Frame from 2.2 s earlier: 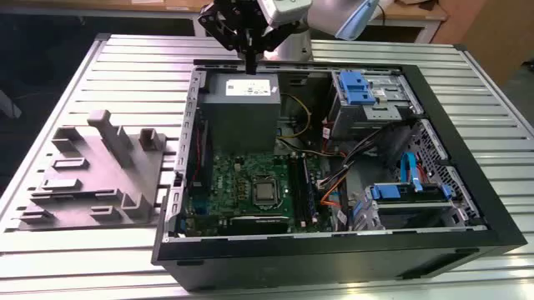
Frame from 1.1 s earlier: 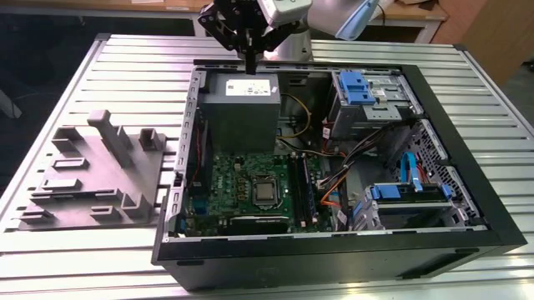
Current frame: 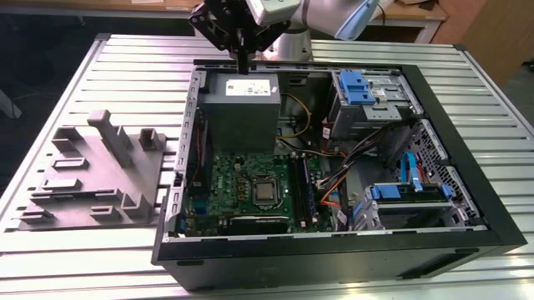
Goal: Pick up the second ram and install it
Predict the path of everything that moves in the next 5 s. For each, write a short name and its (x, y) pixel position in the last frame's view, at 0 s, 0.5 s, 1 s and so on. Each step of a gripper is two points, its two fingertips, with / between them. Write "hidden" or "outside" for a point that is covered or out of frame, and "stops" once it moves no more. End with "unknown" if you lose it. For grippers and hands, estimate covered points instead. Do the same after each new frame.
gripper: (244, 72)/(244, 72) (239, 72)/(238, 72) (233, 72)/(232, 72) (225, 72)/(225, 72) (219, 72)/(218, 72) (211, 72)/(211, 72) (202, 72)/(202, 72) (193, 72)/(193, 72) (184, 72)/(184, 72) (175, 72)/(175, 72) (166, 72)/(166, 72)

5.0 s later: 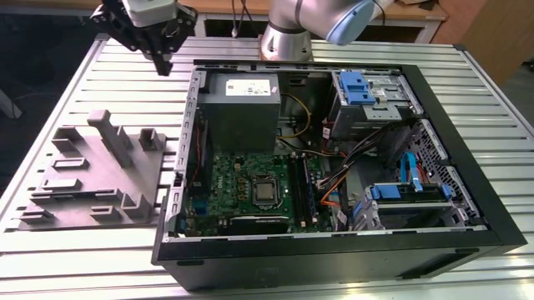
gripper: (166, 72)/(166, 72) (156, 73)/(156, 73) (145, 73)/(145, 73) (135, 73)/(135, 73) (126, 74)/(126, 74) (117, 75)/(117, 75) (111, 76)/(111, 76) (106, 77)/(105, 77) (101, 80)/(101, 80) (98, 82)/(97, 82) (93, 86)/(93, 86)

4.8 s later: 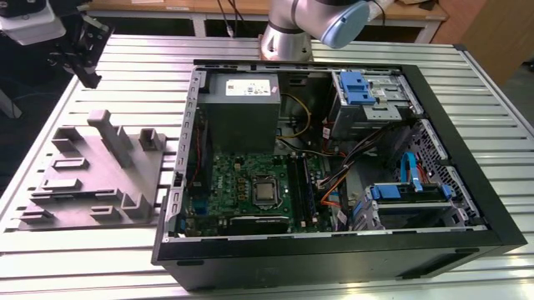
gripper: (95, 84)/(95, 84) (91, 89)/(91, 89) (87, 95)/(87, 95) (84, 100)/(83, 100) (80, 106)/(80, 106) (76, 112)/(76, 112) (72, 118)/(72, 118) (69, 123)/(69, 123) (66, 129)/(66, 129) (63, 135)/(63, 135) (62, 140)/(62, 140)

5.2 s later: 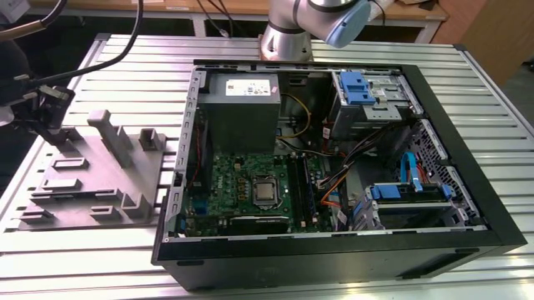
gripper: (61, 142)/(61, 142) (59, 147)/(59, 147) (56, 152)/(56, 152) (53, 156)/(53, 156) (52, 160)/(52, 160) stops

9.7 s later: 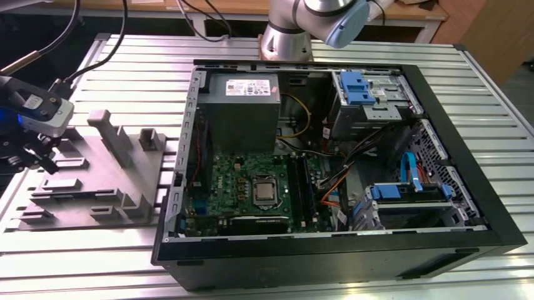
gripper: (53, 170)/(53, 170) (53, 171)/(53, 171) (54, 172)/(54, 172) (54, 173)/(54, 173) (54, 174)/(54, 174) (54, 175)/(54, 175) (55, 176)/(55, 176) (55, 178)/(55, 178) stops

